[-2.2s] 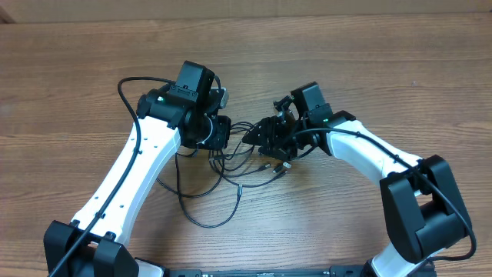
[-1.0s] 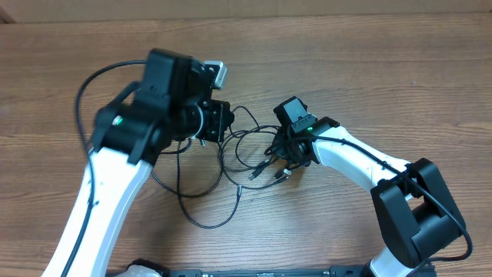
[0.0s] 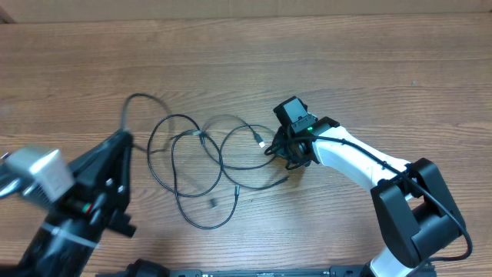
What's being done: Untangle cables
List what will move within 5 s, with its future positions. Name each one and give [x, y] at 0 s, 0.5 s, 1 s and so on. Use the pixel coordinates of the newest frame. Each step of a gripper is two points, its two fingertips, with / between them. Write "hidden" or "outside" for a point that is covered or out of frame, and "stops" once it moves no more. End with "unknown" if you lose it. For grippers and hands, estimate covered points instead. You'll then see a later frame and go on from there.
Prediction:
thin black cable with white tag: [158, 145] [150, 157] [142, 169] [142, 171] [144, 175] [106, 130] [46, 105] [82, 153] [78, 162] [75, 160] [74, 160]
robot's left gripper: [127, 130]/[127, 130] [103, 142]/[103, 142] [114, 157]/[114, 157] [117, 163]/[117, 163] [122, 160]/[122, 160] [53, 75]/[53, 75] [44, 77]/[45, 77] [51, 141]/[51, 141] [78, 178]/[80, 175] [65, 158]/[83, 125] [127, 127]/[154, 102]
robot's right gripper: [282, 150]/[284, 151] [281, 149]/[285, 151] [267, 142]/[298, 156] [266, 140]/[296, 154] [265, 138]/[297, 149] stops

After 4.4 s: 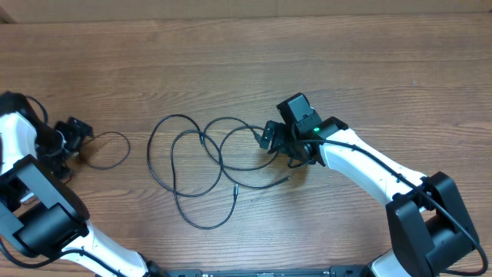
thin black cable with white tag: [75, 160] [74, 160] [74, 160] [74, 160] [70, 160] [60, 158] [51, 157] stops
robot's left gripper: [75, 169]/[93, 137] [110, 133]/[133, 104] [159, 124]/[193, 111] [157, 123]/[170, 118] [130, 158]/[144, 149] [100, 156]/[114, 144] [71, 161]/[85, 144] [81, 138]/[99, 114] [163, 136]/[192, 119] [183, 131]/[213, 119] [183, 131]/[213, 119]

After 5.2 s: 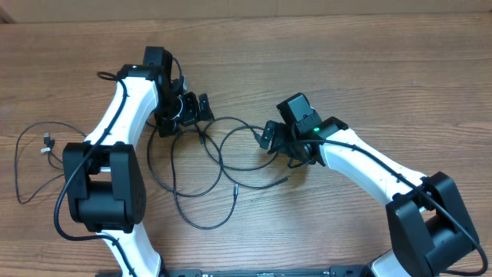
robot's left gripper: [183, 131]/[213, 119] [183, 131]/[213, 119] [183, 131]/[213, 119] [183, 131]/[213, 119] [183, 131]/[213, 119] [183, 131]/[213, 119] [183, 131]/[213, 119] [183, 131]/[213, 119] [196, 126]/[196, 126] [103, 151]/[112, 142] [62, 158]/[76, 144]

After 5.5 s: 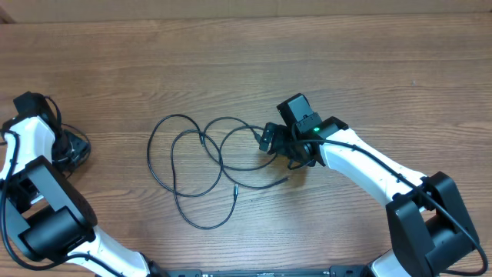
thin black cable with white tag: [52, 158] [52, 158] [53, 160] [55, 162] [55, 163] [55, 163] [55, 162] [55, 161] [49, 158] [58, 142] [60, 138]
robot's left gripper: [64, 177]/[81, 159] [70, 179]/[79, 167] [77, 168]/[77, 168] [68, 171]/[79, 156] [68, 173]/[73, 165] [69, 184]/[77, 170] [60, 184]/[65, 166] [62, 182]/[70, 161] [53, 159]/[53, 158] [69, 138]/[77, 129] [84, 121]/[97, 102]

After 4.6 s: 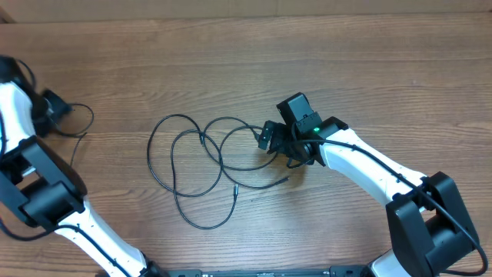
robot's left gripper: [52, 128]/[66, 112] [106, 124]/[120, 108] [182, 147]/[199, 141] [209, 148]/[225, 147] [213, 145]/[245, 144] [204, 153]/[239, 152] [197, 138]/[223, 132] [225, 136]/[233, 136] [222, 140]/[229, 140] stops
robot's right gripper: [262, 140]/[294, 150] [262, 140]/[294, 150] [262, 140]/[294, 150] [293, 129]/[323, 145] [317, 125]/[344, 145] stops

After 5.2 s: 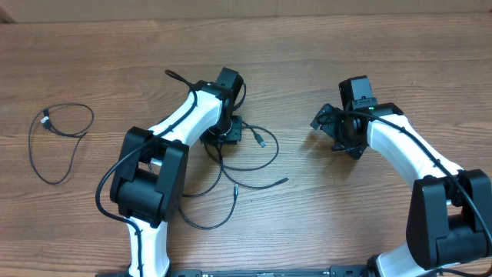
robot's left gripper: [220, 143]/[231, 142] [218, 145]/[234, 145] [212, 144]/[243, 147] [210, 143]/[243, 147] [210, 143]/[243, 147] [208, 143]/[240, 148] [208, 143]/[239, 148] [211, 143]/[235, 146] [219, 143]/[226, 144] [220, 144]/[229, 145] [222, 149]/[223, 149]

